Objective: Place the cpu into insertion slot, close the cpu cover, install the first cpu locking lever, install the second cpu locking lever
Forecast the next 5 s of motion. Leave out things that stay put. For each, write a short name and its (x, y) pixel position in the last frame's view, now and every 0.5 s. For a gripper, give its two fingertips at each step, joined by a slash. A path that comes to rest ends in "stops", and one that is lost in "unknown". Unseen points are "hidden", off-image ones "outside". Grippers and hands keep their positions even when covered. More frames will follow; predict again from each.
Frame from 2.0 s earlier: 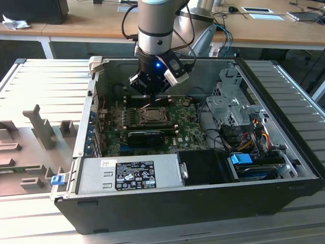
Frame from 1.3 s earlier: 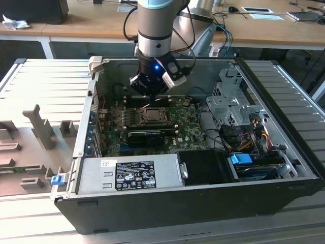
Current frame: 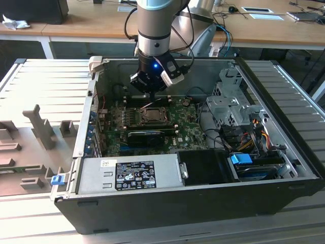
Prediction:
gripper: (152, 104)/(152, 104) (156, 104)/(155, 104) (157, 105)/(157, 105) (157, 106)/(157, 106) (157, 107)/(157, 107) stops

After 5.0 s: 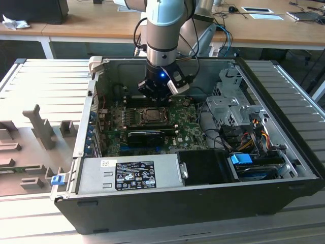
gripper: (158, 109)/(158, 109) (159, 106)/(158, 106) (159, 106)/(159, 106) (159, 107)/(159, 107) (159, 107)/(159, 107) (159, 108)/(159, 108) (159, 109)/(159, 109) (159, 109)/(159, 109) (159, 109)/(159, 109) (159, 107)/(159, 107) (160, 102)/(160, 102)

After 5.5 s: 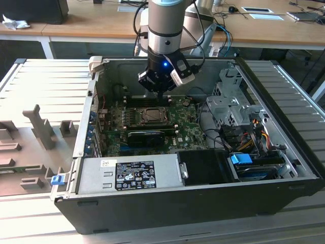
gripper: (160, 104)/(160, 104) (161, 106)/(161, 106) (161, 107)/(161, 107) (161, 108)/(161, 108) (161, 108)/(161, 108) (162, 110)/(161, 110) (162, 112)/(162, 112) (162, 117)/(162, 117) (159, 123)/(159, 123) (150, 125)/(150, 125) (148, 127)/(148, 127)

